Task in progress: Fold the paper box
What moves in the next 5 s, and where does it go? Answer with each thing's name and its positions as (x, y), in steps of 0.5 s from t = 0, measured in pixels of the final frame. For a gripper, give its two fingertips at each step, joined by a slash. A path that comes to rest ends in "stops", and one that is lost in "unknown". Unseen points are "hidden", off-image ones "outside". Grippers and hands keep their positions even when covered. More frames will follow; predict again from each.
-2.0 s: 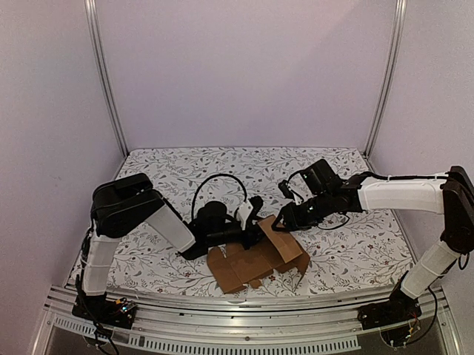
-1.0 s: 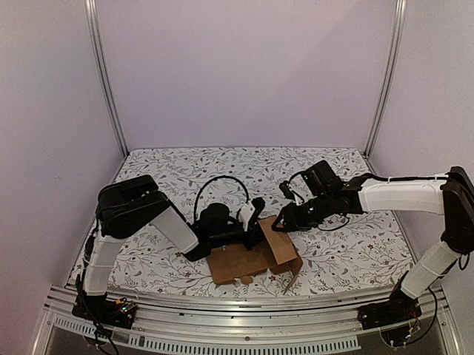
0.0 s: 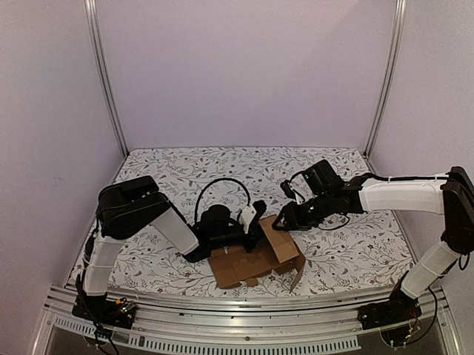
brown cardboard box: (258, 252) (257, 248) (256, 238) (253, 237) (251, 241) (252, 242) (254, 237) (256, 226) (251, 212) (250, 195) (250, 187)
robot's left gripper: (273, 228)/(273, 228) (267, 222)/(267, 222) (255, 209)/(255, 210) (241, 210)/(242, 210) (235, 215)/(236, 215) (235, 217)/(235, 217) (240, 211)/(240, 211) (240, 202)/(240, 202) (231, 197)/(232, 196) (232, 182)/(233, 182) (240, 179)/(240, 179)
robot's right gripper: (273, 227)/(282, 227) (273, 222)/(287, 222) (283, 195)/(298, 194) (286, 198)/(289, 199) (281, 209)/(281, 209) (271, 214)/(271, 214) (267, 207)/(267, 207) (270, 188)/(270, 188) (283, 172)/(283, 172) (294, 186)/(294, 186) (276, 178)/(276, 178)

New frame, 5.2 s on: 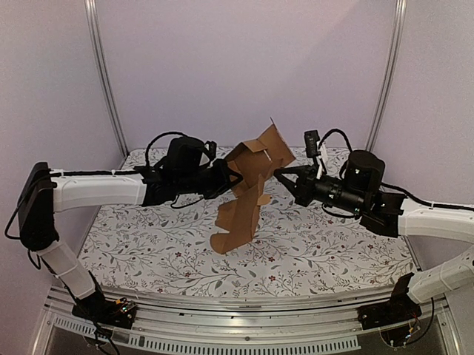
brown cardboard box: (250, 185) (252, 185) (254, 185) (256, 186) (249, 194) (241, 201) (234, 206) (230, 209) (225, 211) (222, 210) (220, 211)
robot's left gripper: (240, 178)/(241, 177) (241, 178)/(242, 177) (242, 173)/(242, 173) (244, 171)/(245, 171) (231, 164)/(231, 164) (227, 173)/(228, 173) (230, 178)/(231, 178) (231, 178)/(232, 178) (226, 180)/(226, 180) (219, 180)/(220, 180) (214, 180)/(214, 181)
robot's right gripper: (275, 173)/(275, 173) (270, 164)/(270, 164) (265, 168)/(265, 168) (272, 175)/(275, 174) (303, 186)/(309, 180) (309, 179)/(319, 169) (285, 187)/(291, 180) (266, 193)/(271, 188) (251, 192)/(258, 187) (240, 186)/(251, 181) (234, 187)/(248, 182)

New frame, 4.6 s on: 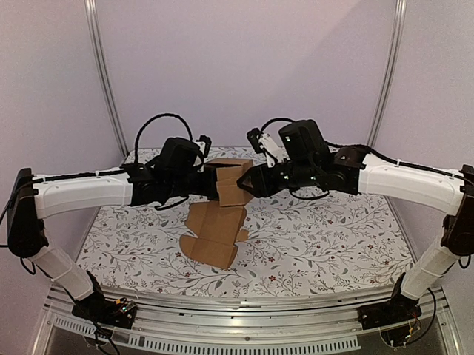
brown cardboard box: (221, 210) (219, 212) (223, 212) (226, 212) (229, 212) (237, 212) (241, 211) (243, 220) (246, 235) (248, 245) (251, 248)
robot's left gripper: (217, 179)/(218, 179) (213, 181)/(214, 181) (213, 181)/(214, 181) (212, 182)/(213, 182) (211, 183)/(212, 183) (214, 184)/(223, 185) (217, 186)/(233, 186) (216, 188)/(235, 190) (214, 184)/(224, 185) (235, 205)/(235, 205) (241, 208)/(242, 208)
robot's right gripper: (238, 184)/(250, 180) (235, 188)/(249, 182) (239, 184)/(251, 181) (241, 184)/(248, 183) (244, 185)/(246, 184) (248, 182)/(249, 182) (251, 180)/(252, 180) (254, 189)/(255, 189) (245, 207)/(246, 207) (241, 217)/(241, 216) (241, 225)/(244, 221)

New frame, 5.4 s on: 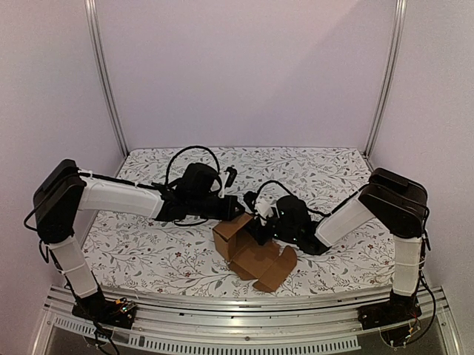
robot's left gripper: (243, 211)/(244, 211) (244, 211)/(244, 211) (242, 212)/(243, 212) (242, 212)/(242, 212) (242, 213)/(242, 213) (229, 205)/(239, 207) (204, 232)/(218, 236) (206, 254)/(228, 264) (212, 240)/(234, 248) (219, 225)/(234, 233) (228, 211)/(242, 220)
robot's right gripper: (240, 223)/(244, 218) (239, 221)/(240, 220) (239, 220)/(240, 219) (237, 223)/(244, 217) (249, 230)/(261, 218) (257, 231)/(267, 217) (250, 189)/(261, 178) (254, 199)/(265, 190) (262, 205)/(274, 196) (263, 207)/(276, 199) (272, 206)/(285, 198)

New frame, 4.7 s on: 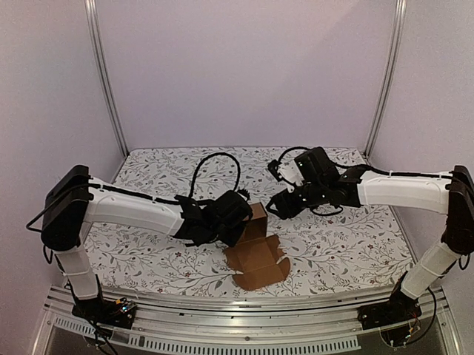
brown cardboard box: (253, 246) (251, 237) (250, 236) (250, 236) (245, 237) (244, 240) stops
robot's left gripper: (224, 220)/(238, 228) (232, 207)/(246, 218) (226, 209)/(243, 221) (231, 213)/(248, 223) (242, 204)/(252, 210) (248, 209)/(249, 210) (250, 211)/(250, 211) (246, 214)/(250, 217) (241, 211)/(252, 221) (252, 213)/(254, 214) (253, 213)/(253, 214)
robot's right gripper: (268, 208)/(280, 200) (275, 205)/(289, 197) (278, 199)/(292, 190) (278, 196)/(293, 187) (279, 195)/(294, 186) (277, 196)/(292, 187) (265, 199)/(272, 195) (259, 204)/(260, 203) (258, 207)/(258, 207) stops

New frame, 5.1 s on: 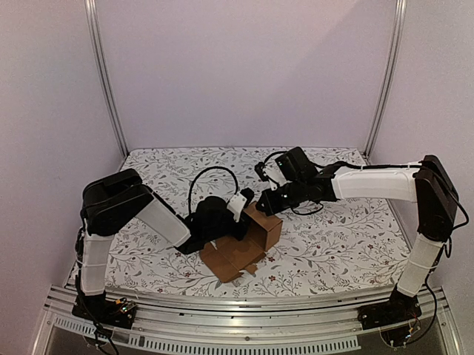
brown cardboard box: (244, 242) (244, 241) (243, 241) (243, 236) (239, 233) (225, 259) (224, 262) (226, 258) (229, 254) stops
robot's left gripper: (252, 213)/(254, 214) (243, 209)/(251, 215) (246, 213)/(247, 215) (244, 206)/(245, 207) (237, 200)/(238, 200) (225, 229)/(226, 229) (222, 242)/(223, 242) (220, 244)/(225, 245) (218, 241)/(229, 243) (216, 221)/(224, 222) (228, 209)/(229, 209)
robot's right gripper: (257, 207)/(257, 207) (259, 202)/(259, 202) (261, 202)/(261, 202) (267, 193)/(268, 193) (290, 184)/(291, 184) (296, 193)/(298, 192) (299, 211)/(301, 211) (300, 214)/(303, 212) (298, 213)/(302, 211) (281, 239)/(282, 239) (270, 273)/(270, 273)

